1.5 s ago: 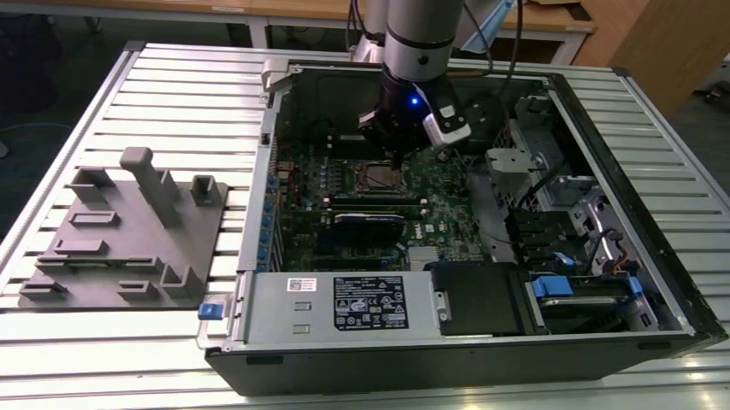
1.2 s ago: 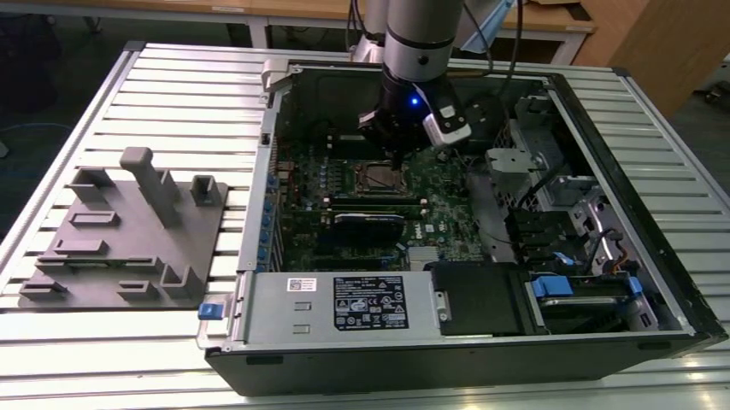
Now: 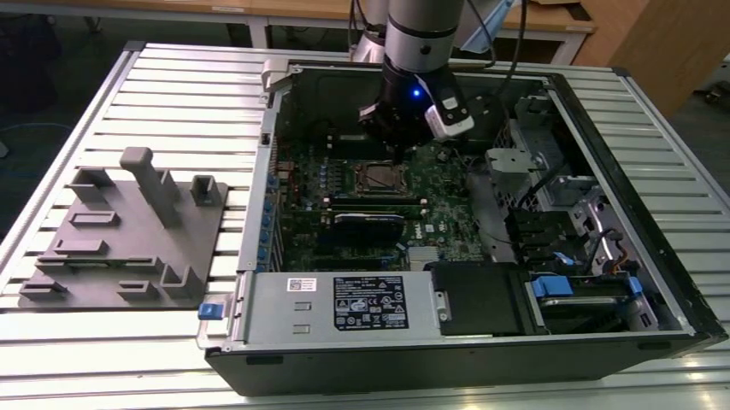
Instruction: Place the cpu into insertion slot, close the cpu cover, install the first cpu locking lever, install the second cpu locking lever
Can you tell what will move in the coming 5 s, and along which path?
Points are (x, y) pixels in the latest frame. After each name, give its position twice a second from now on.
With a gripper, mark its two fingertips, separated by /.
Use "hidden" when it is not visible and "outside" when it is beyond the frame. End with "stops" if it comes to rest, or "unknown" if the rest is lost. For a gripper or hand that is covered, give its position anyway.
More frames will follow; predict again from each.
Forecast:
gripper: (396, 169)/(396, 169) (396, 169)/(396, 169) (396, 171)/(396, 171) (397, 174)/(396, 174) (397, 177)/(396, 177) (397, 181)/(397, 181) stops

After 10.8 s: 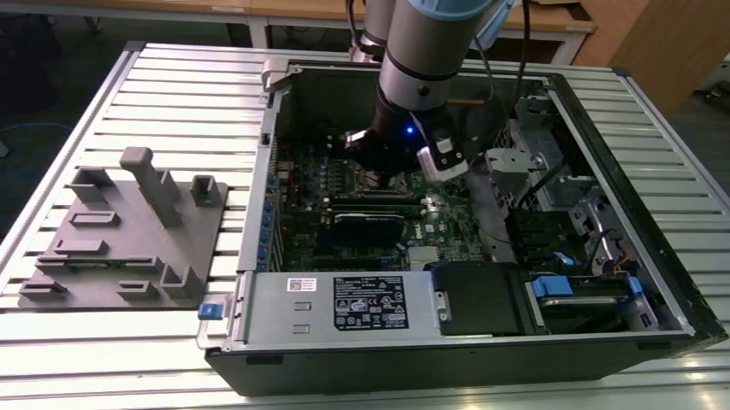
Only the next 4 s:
gripper: (383, 192)/(383, 192) (380, 191)/(380, 191) (377, 193)/(377, 193) (374, 194)/(373, 194) (373, 195)/(372, 195) (373, 195)/(372, 195) (372, 195)/(372, 195) (370, 196)/(369, 196) (366, 196)/(366, 196)

